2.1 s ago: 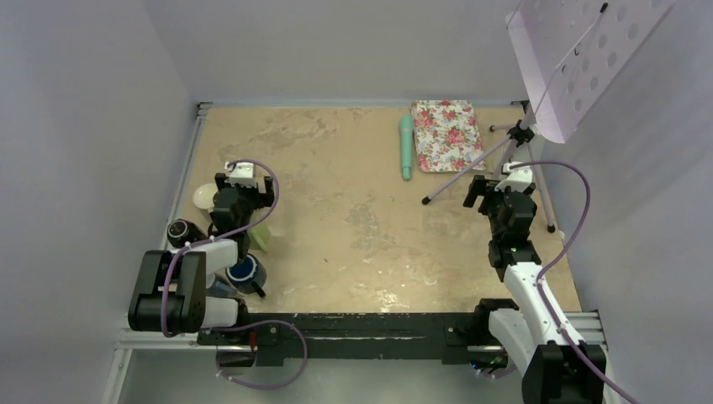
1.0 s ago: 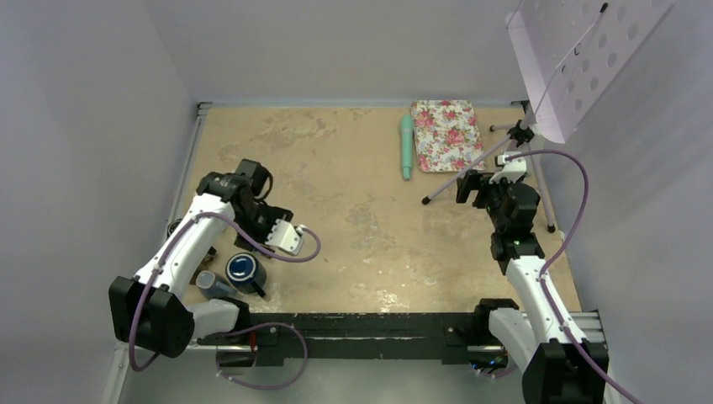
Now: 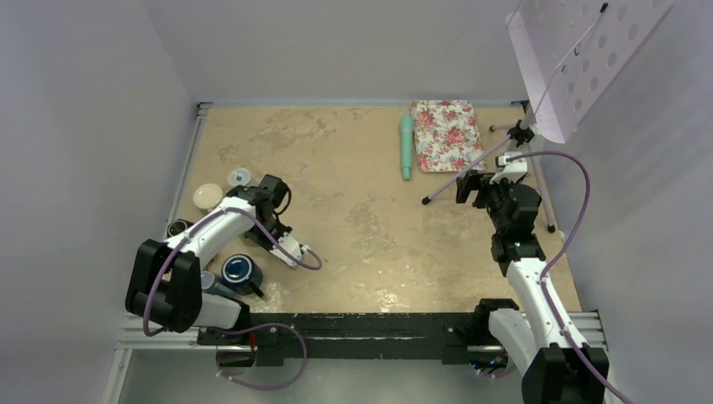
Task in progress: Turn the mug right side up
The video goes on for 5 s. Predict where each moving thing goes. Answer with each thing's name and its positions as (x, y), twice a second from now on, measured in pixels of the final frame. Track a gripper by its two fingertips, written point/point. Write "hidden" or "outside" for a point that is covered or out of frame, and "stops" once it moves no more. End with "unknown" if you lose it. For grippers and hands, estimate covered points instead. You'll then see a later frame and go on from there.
light green mug: hidden (285, 185) (316, 168) (323, 170) hidden (436, 148) (431, 153) (431, 153) (431, 152) (431, 148) hidden
robot's left gripper: (265, 236)/(263, 238) (295, 168)/(296, 171) (318, 148)/(319, 148) (327, 144)/(329, 145) (271, 139)/(297, 141) (267, 164)/(293, 170) (267, 165)/(293, 172) stops
robot's right gripper: (458, 178)/(489, 176) (434, 174)/(462, 171) (341, 176)/(356, 165) (324, 176)/(325, 176) (370, 127)/(372, 126) (428, 151)/(431, 150) (418, 154)/(423, 154) (420, 137)/(433, 135) (433, 162)/(433, 162) (435, 163)/(435, 163) (430, 150)/(430, 150)

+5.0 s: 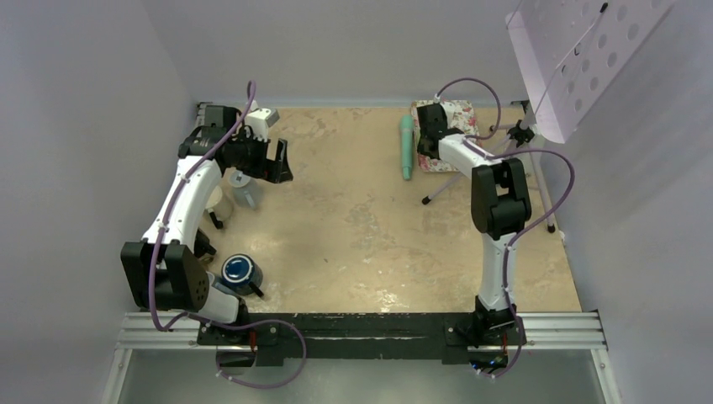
pale blue-grey mug: (244, 187) (244, 187) (244, 187) (244, 187) (244, 187) hidden hidden (280, 169) (308, 167) (315, 163) hidden
robot's left gripper: (267, 169)/(292, 177) (266, 170)/(291, 179) (264, 169)/(289, 179) (262, 178)/(278, 198) (262, 199)/(254, 215) (260, 197)/(249, 208) (263, 195)/(261, 197) (295, 152)/(296, 154) (318, 147)/(319, 148) (323, 142)/(325, 142) (322, 140)/(331, 143)
robot's right gripper: (430, 150)/(430, 150) (429, 131)/(429, 131) (430, 117)/(430, 117) (423, 120)/(431, 120) (399, 127)/(426, 123) (390, 138)/(415, 134) (388, 135)/(413, 130) (360, 148)/(382, 140) (324, 178)/(340, 168) (320, 176)/(320, 176) (330, 170)/(331, 169)

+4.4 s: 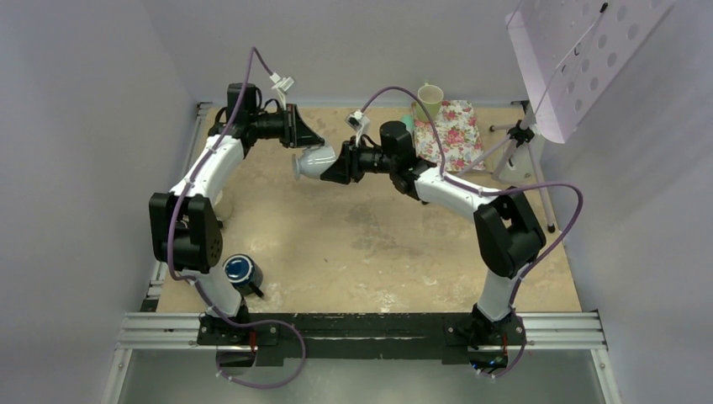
pale blue-grey mug: (315, 163) hidden hidden hidden hidden hidden hidden hidden (449, 128) (449, 128) (454, 119)
robot's left gripper: (323, 141)/(324, 141) (325, 140)/(329, 142) (298, 124)/(318, 128) (292, 149)/(313, 155) (291, 149)/(312, 156) (291, 149)/(312, 156) (291, 150)/(312, 157) (291, 151)/(312, 158) (290, 151)/(311, 160) (290, 152)/(310, 162) (290, 156)/(310, 166)
robot's right gripper: (322, 176)/(325, 173) (324, 174)/(325, 173) (384, 160)/(386, 159) (429, 145)/(431, 143) (437, 143)/(438, 142) (445, 142)/(446, 141) (448, 133)/(449, 132) (448, 132)/(453, 129) (441, 127)/(460, 118) (455, 109)/(456, 109) (452, 142)/(452, 142)

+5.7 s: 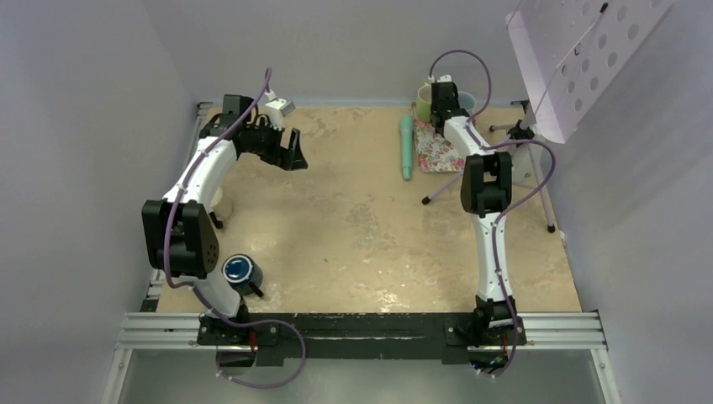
cream mug with black handle: (213, 202) (213, 202) (213, 202) (213, 202) hidden hidden hidden hidden hidden (246, 183) (291, 176)
robot's left gripper: (287, 156)/(307, 165) (282, 156)/(303, 165) (277, 156)/(298, 166) (256, 170)/(275, 186) (227, 199)/(230, 226) (218, 192)/(207, 215) (228, 175)/(219, 198) (228, 174)/(221, 193) (221, 178)/(220, 179) (253, 154)/(254, 156) (290, 160)/(291, 160)
robot's right gripper: (458, 122)/(458, 122) (461, 111)/(461, 111) (460, 117)/(460, 117) (466, 98)/(468, 97) (413, 137)/(425, 131) (414, 138)/(429, 132) (412, 146)/(427, 139) (408, 148)/(422, 141) (406, 149)/(420, 142) (396, 142)/(412, 136) (319, 180)/(338, 172)

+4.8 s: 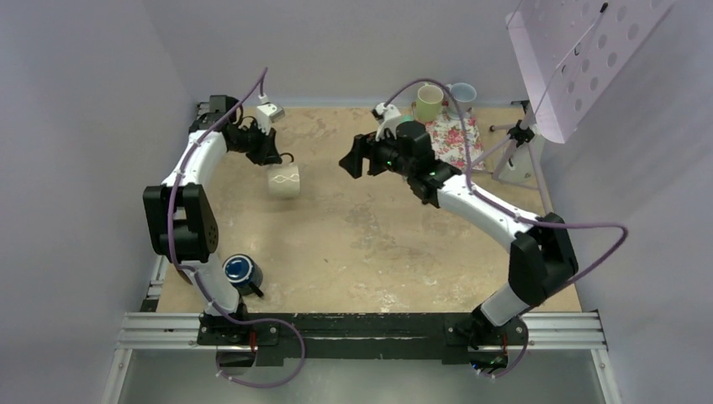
cream mug with black handle: (284, 179) (302, 172) hidden hidden hidden (430, 126) (430, 126) (430, 126) (430, 126) hidden hidden
black mug: hidden hidden hidden hidden hidden hidden hidden hidden (188, 238) hidden (205, 229)
robot's left gripper: (281, 159)/(282, 160) (299, 154)/(299, 154) (296, 149)/(310, 152) (263, 141)/(284, 148) (260, 151)/(281, 160) (257, 151)/(279, 162) (257, 153)/(279, 164) (249, 156)/(265, 174) (218, 220)/(212, 246) (214, 230)/(203, 253) (217, 229)/(215, 232)
robot's right gripper: (341, 162)/(361, 154) (307, 181)/(323, 175) (314, 174)/(315, 173) (424, 133)/(426, 132) (424, 139)/(425, 138) (423, 135)/(423, 134) (420, 137)/(424, 131) (420, 123)/(431, 110) (392, 121)/(412, 93) (385, 135)/(406, 106) (385, 140)/(407, 112)

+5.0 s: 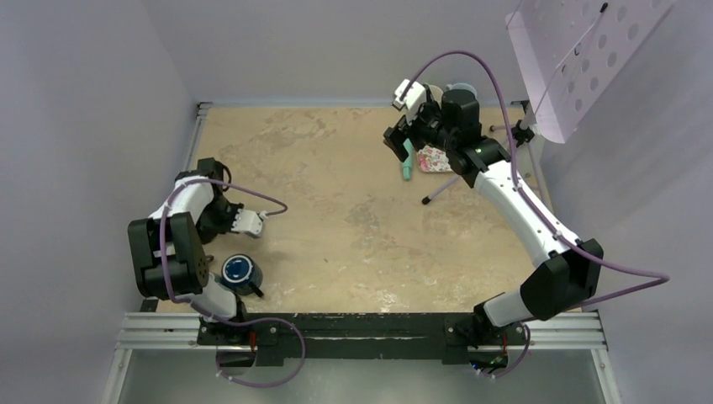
black mug: (205, 229) (239, 176) (277, 168) (297, 163) (333, 153) (442, 117) (459, 120) (464, 124) stops
robot's left gripper: (219, 226)/(218, 230) (252, 158)/(255, 160) (294, 141)/(295, 141) (305, 138)/(306, 139) (292, 131)/(307, 134) (276, 156)/(297, 161) (271, 171)/(294, 178) stops
robot's right gripper: (385, 140)/(407, 112) (350, 151)/(369, 125) (305, 180)/(320, 163) (303, 173)/(313, 160) (325, 160)/(326, 160) (437, 109)/(438, 109) (454, 123)/(455, 123) (454, 126)/(454, 126) (460, 123)/(461, 123) (456, 120)/(457, 121) (451, 116)/(461, 121)

